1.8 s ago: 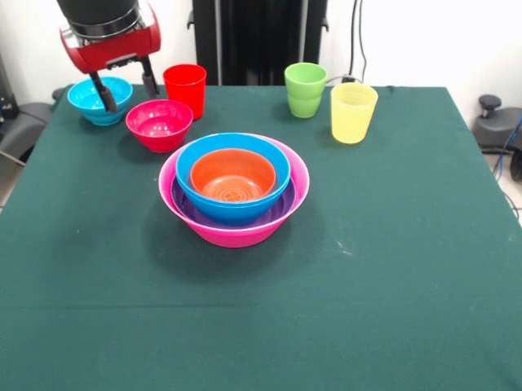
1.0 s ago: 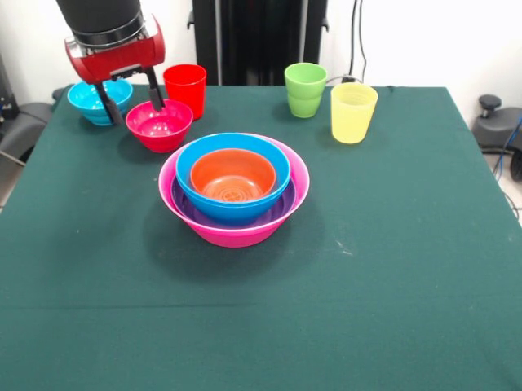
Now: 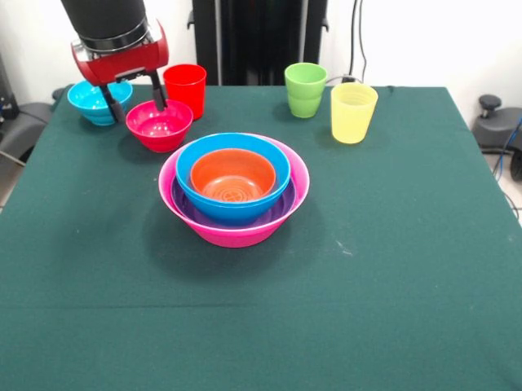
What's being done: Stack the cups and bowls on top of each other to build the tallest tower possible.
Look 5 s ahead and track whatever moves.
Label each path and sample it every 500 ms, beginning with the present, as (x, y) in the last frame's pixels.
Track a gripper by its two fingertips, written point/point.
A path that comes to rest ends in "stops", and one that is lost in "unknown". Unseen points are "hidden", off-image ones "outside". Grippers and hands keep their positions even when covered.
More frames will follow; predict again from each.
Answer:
gripper: (161, 111)/(131, 121) (153, 120)/(123, 129) (159, 129)/(130, 138) (164, 136)/(136, 146) (162, 146)/(134, 155) (169, 149)/(142, 158) (172, 148)/(145, 157) (182, 147)/(154, 156) (169, 143)/(139, 152) (155, 143)/(124, 152) (153, 150)/(121, 158)

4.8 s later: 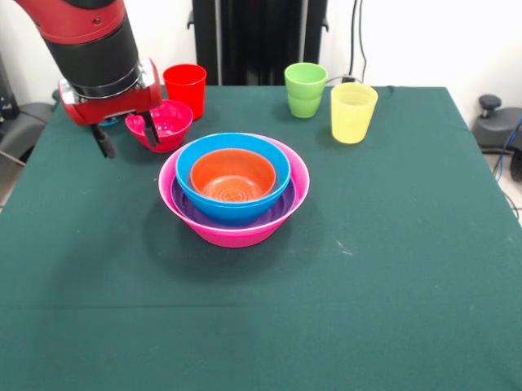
gripper: (153, 147)/(121, 155) (151, 144)/(119, 152) (131, 95)/(98, 101) (112, 66)/(80, 71) (138, 84)/(108, 90) (160, 91)/(131, 98) (159, 94)/(131, 100) (173, 103)/(147, 110) (176, 109)/(150, 117) (177, 111)/(152, 119) (168, 112)/(142, 119)

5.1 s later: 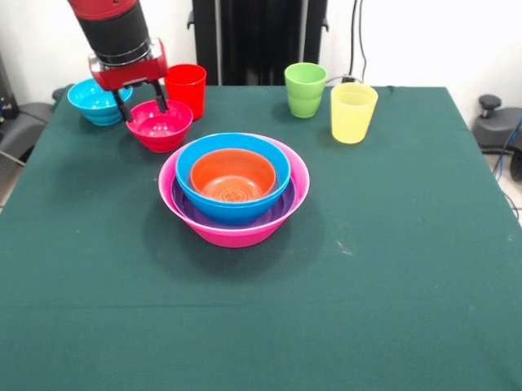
gripper: (165, 113)/(140, 120) (150, 112)/(124, 118) (150, 113)/(124, 119) (160, 123)/(135, 130) (162, 126)/(138, 133) (157, 125)/(133, 132) (161, 131)/(137, 138) (171, 145)/(148, 153) (171, 147)/(147, 154) (170, 147)/(147, 154) (166, 148)/(150, 153)

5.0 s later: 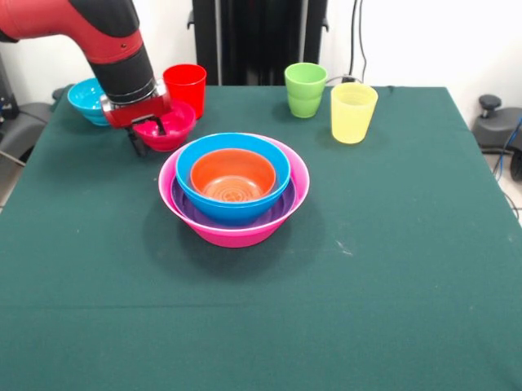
small pinkish-red bowl: (163, 125) (170, 121) (168, 117) (167, 84) (169, 71) (176, 82) (197, 95) (223, 102) (231, 103) (223, 115) (218, 135)
gripper: (165, 148)/(151, 153) (160, 147)/(156, 148) (153, 144)/(151, 144) (144, 105)/(144, 105) (141, 88)/(141, 88) (146, 99)/(146, 99) (168, 119)/(168, 119) (196, 125)/(196, 125) (207, 125)/(207, 125) (198, 134)/(198, 134) (189, 160)/(189, 160)

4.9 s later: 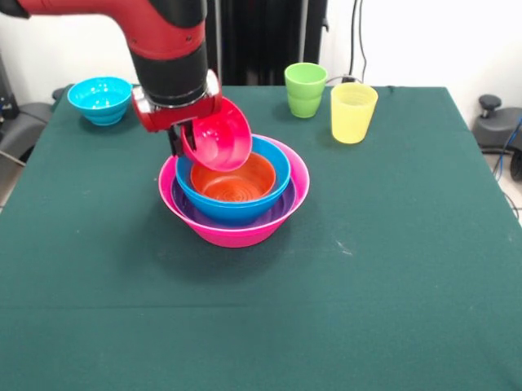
small pinkish-red bowl: (216, 133) (223, 145) (227, 158) (225, 168) stops
gripper: (189, 155)/(189, 155) (195, 171)/(195, 171) (201, 172)/(200, 172) (219, 167)/(192, 176) (216, 163)/(188, 171) (184, 96)/(152, 102) (170, 62)/(135, 67) (129, 60)/(95, 65) (72, 46)/(40, 50) (72, 55)/(40, 59) (92, 76)/(61, 81)

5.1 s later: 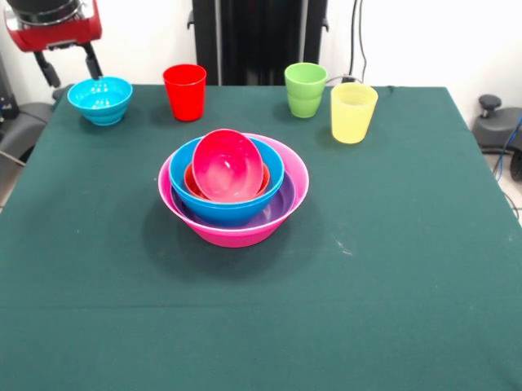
gripper: (99, 84)/(69, 90) (112, 94)/(83, 101) (97, 82)/(68, 89) (62, 37)/(33, 42) (82, 27)/(55, 32) (97, 31)/(72, 37) (115, 51)/(92, 58) (136, 81)/(114, 90) (135, 88)/(113, 97) (139, 95)/(117, 104) (143, 105)/(122, 113)

